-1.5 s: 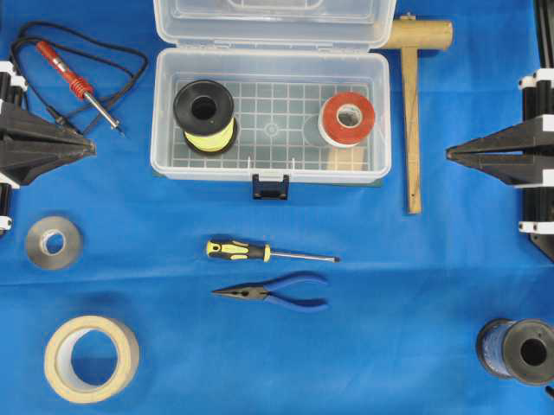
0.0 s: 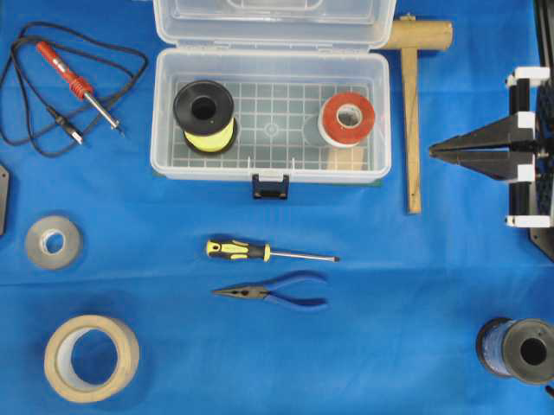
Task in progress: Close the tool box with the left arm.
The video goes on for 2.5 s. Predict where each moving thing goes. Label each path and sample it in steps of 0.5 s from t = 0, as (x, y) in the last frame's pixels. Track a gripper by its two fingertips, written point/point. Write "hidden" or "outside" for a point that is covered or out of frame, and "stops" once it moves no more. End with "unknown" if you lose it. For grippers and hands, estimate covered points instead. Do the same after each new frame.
clear plastic toolbox lid: (274, 12) (274, 12) (274, 12) (275, 16) (278, 48) (276, 85)
robot's left gripper: outside outside outside outside (237, 50)/(235, 119) (218, 130)/(203, 199)
robot's right gripper: (463, 134)/(462, 122) (453, 140)/(452, 128) stops

